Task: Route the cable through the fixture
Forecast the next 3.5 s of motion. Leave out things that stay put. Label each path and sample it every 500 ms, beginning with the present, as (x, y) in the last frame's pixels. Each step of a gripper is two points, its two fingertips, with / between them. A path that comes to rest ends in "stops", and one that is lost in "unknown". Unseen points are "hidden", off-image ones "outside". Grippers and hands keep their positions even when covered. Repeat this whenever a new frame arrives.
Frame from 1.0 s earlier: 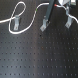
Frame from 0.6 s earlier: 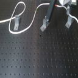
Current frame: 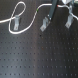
robot gripper: (70, 14)/(72, 13) (69, 14)/(70, 12) (68, 14)/(69, 13) (68, 15)/(69, 13) (67, 15)/(68, 14) (66, 16)/(68, 15) (65, 17)/(66, 16) (63, 18)/(64, 17)

